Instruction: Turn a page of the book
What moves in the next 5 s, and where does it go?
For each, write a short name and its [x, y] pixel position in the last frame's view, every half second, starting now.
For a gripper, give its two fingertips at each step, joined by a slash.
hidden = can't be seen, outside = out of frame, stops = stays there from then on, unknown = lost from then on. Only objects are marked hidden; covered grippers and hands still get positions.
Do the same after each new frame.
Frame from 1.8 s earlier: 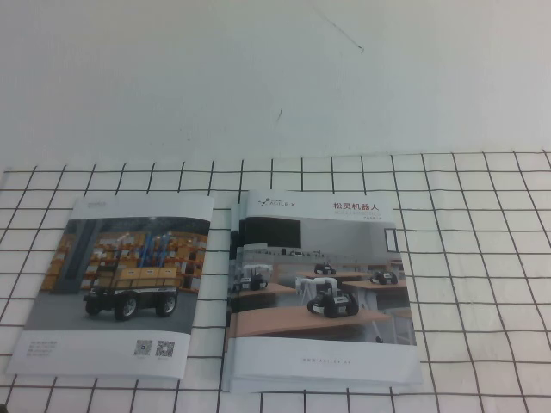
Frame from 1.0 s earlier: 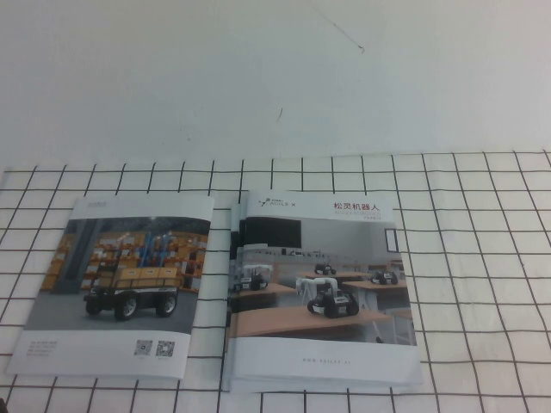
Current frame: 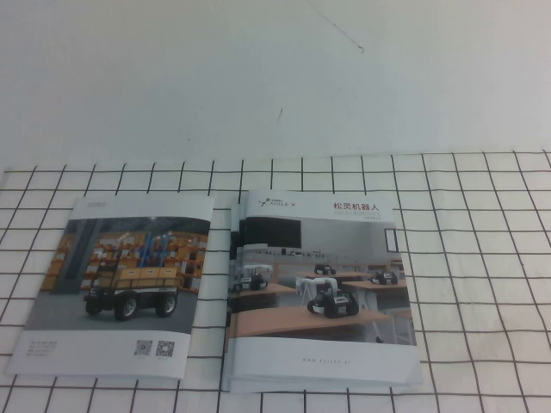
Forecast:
booklet front cover with first pages: [324, 286] [324, 286] [324, 286] [324, 286] [323, 287] [323, 288] [322, 288] [319, 286] [315, 281] [311, 276] [307, 267]
robot's left gripper: outside outside outside [171, 219]/[171, 219] [271, 270]/[271, 270] [263, 277]/[263, 277] [260, 273]/[260, 273] [259, 272]/[259, 272] [257, 269]/[257, 269] stops
robot's right gripper: outside outside outside [513, 276]/[513, 276] [447, 308]/[447, 308] [413, 288]/[436, 288] [388, 274]/[410, 281] [380, 287]/[402, 294] [375, 282]/[396, 289] [359, 246]/[373, 258] [356, 235]/[369, 245]

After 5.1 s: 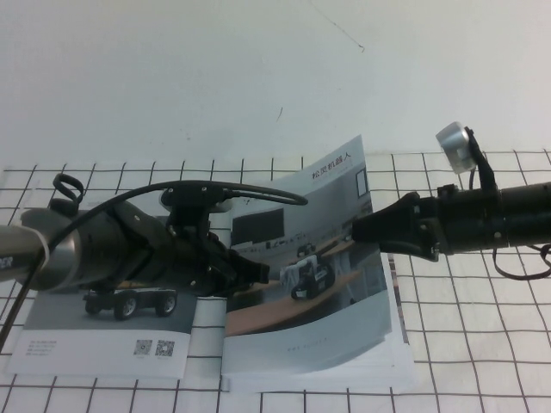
booklet front cover with first pages: [307, 265] [303, 260] [298, 253] [278, 235] [268, 229] [224, 225] [172, 222] [156, 253] [144, 273] [140, 281] [139, 278]
robot's left gripper: [255, 265]/[256, 265] [261, 192]/[261, 192] [347, 231]/[347, 231] [370, 348]/[370, 348] [330, 307]/[330, 307] [265, 289]/[265, 289] [202, 310]/[202, 310] [220, 333]/[220, 333] [218, 268]/[218, 268] [205, 314]/[205, 314] [238, 257]/[238, 257]
robot's right gripper: [354, 229]/[366, 239] [350, 212]/[359, 224] [348, 210]/[356, 223] [304, 176]/[312, 186] [294, 179]/[303, 188] [285, 182]/[291, 192] [287, 187]/[293, 194] [328, 287]/[328, 287] [331, 326]/[331, 326] [332, 326]/[332, 326] [346, 257]/[346, 257]

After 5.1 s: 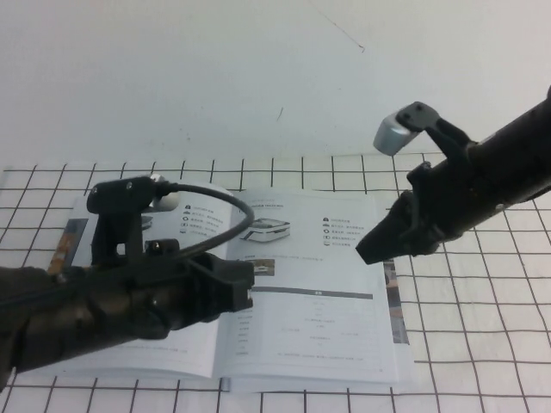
robot's left gripper: [255, 261]/[256, 261] [140, 294]/[140, 294] outside outside [3, 329]/[3, 329] outside outside outside outside stops
robot's right gripper: [362, 258]/[362, 258] outside outside outside outside outside outside outside outside outside outside

